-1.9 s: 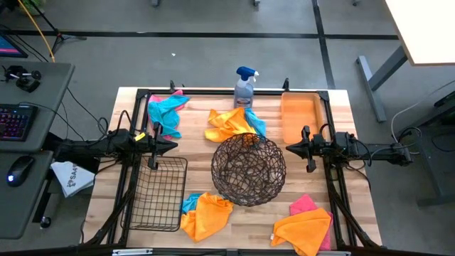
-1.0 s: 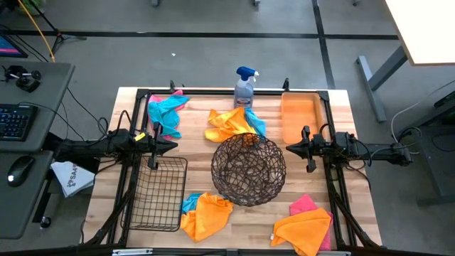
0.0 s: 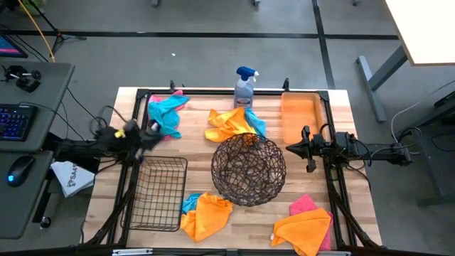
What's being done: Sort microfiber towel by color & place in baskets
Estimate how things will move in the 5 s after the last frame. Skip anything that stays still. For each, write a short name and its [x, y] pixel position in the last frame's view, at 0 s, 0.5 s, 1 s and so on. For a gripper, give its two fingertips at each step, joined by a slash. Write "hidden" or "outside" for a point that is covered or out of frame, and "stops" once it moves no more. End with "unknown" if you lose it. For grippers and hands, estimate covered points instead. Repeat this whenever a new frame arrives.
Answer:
teal microfiber towel: [166, 114] [166, 114] [167, 114] [167, 115] [171, 116] [174, 111] [181, 116] [183, 147] [164, 166] [158, 180] [160, 185]
robot's left gripper: [164, 136]/[164, 136] [176, 119]/[178, 120] [149, 120]/[159, 121] [154, 124]/[164, 122] [166, 115]/[167, 115] [166, 98]/[166, 98] [179, 101]/[179, 101] [150, 163]/[150, 163] [153, 177]/[153, 177] [155, 197]/[155, 205] [194, 188]/[192, 202]

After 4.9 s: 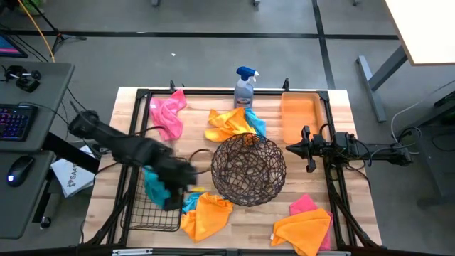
round woven wire basket: [249, 169] [249, 169] [249, 169] [251, 169] [257, 168] stops
robot's left gripper: [187, 192]/[186, 206] [203, 187]/[201, 200] [200, 185]/[198, 199] [211, 179]/[210, 193] [201, 176]/[199, 190] [192, 184]/[193, 196] [195, 189]/[196, 201] [199, 187]/[201, 200] [202, 182]/[205, 195] [215, 186]/[213, 199] [210, 197]/[210, 198]

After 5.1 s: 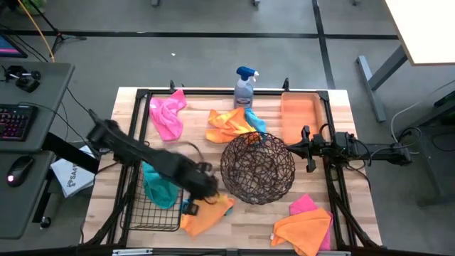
orange microfiber towel: [206, 213] [238, 147] [261, 167] stops
robot's left gripper: [206, 194]/[206, 195] [237, 129]/[237, 129] [255, 165]/[255, 165] [244, 157]/[244, 161] [232, 160]/[232, 172] [232, 142]/[231, 151] [226, 117]/[225, 122] [226, 114]/[225, 119] [220, 114]/[218, 122] [204, 119]/[201, 128] [206, 117]/[203, 125]
robot's right gripper: [286, 148]/[286, 148] [286, 148]/[286, 148] [286, 148]/[286, 148] [286, 148]/[286, 148] [286, 148]/[286, 148] [286, 148]/[286, 148] [305, 140]/[305, 140] [316, 189]/[316, 189] [296, 222]/[296, 222] [318, 224]/[322, 214] [319, 221]/[322, 210]

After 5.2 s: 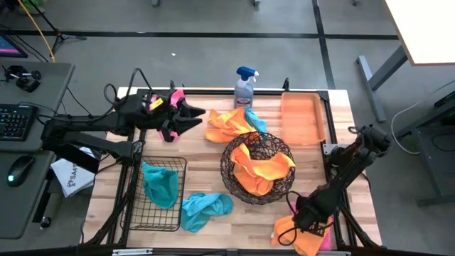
orange microfiber towel: [303, 231] [299, 186] [277, 172] [267, 171] [265, 174] stops
teal microfiber towel: [203, 210] [203, 210] [203, 210] [203, 210] [203, 210] [203, 210] [203, 210] [199, 189] [178, 173] [153, 195] [155, 196]
robot's left gripper: [205, 112]/[202, 120] [200, 101]/[197, 110] [201, 102]/[197, 111] [202, 110]/[196, 118] [215, 142]/[212, 151] [201, 192]/[201, 204] [206, 195]/[207, 206] [208, 191]/[208, 192] [163, 165]/[163, 166] [149, 194]/[149, 194] [153, 189]/[154, 197]
robot's right gripper: [322, 217]/[323, 215] [307, 179]/[307, 179] [272, 158]/[272, 158] [255, 173]/[257, 168] [269, 172]/[274, 156] [278, 170]/[282, 154] [278, 169]/[282, 152] [277, 166]/[282, 149] [267, 163]/[273, 147] [267, 161]/[272, 144] [275, 161]/[280, 145]

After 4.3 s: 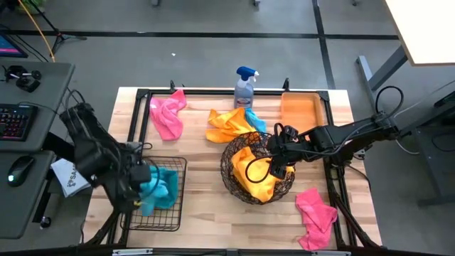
light blue microfiber towel: [254, 123] [254, 123] [254, 123] [254, 123] [254, 123] [255, 122] [259, 119] [251, 121] [230, 142] [234, 152] [226, 152]
robot's left gripper: [141, 189]/[141, 189] [160, 196]/[161, 199] [150, 193]/[150, 205] [197, 130]/[199, 141] [211, 127]/[212, 134] [208, 116]/[209, 122] [189, 101]/[187, 109] [200, 107]/[198, 117] [213, 113]/[210, 127] [235, 132]/[231, 148] [241, 146]/[241, 147]
robot's right gripper: [267, 161]/[273, 144] [272, 163]/[277, 146] [272, 158]/[279, 143] [261, 111]/[274, 106] [253, 121]/[264, 114] [255, 122]/[257, 119] [266, 105]/[266, 105] [243, 111]/[243, 111] [234, 133]/[234, 133] [234, 138]/[234, 138] [236, 145]/[235, 144]

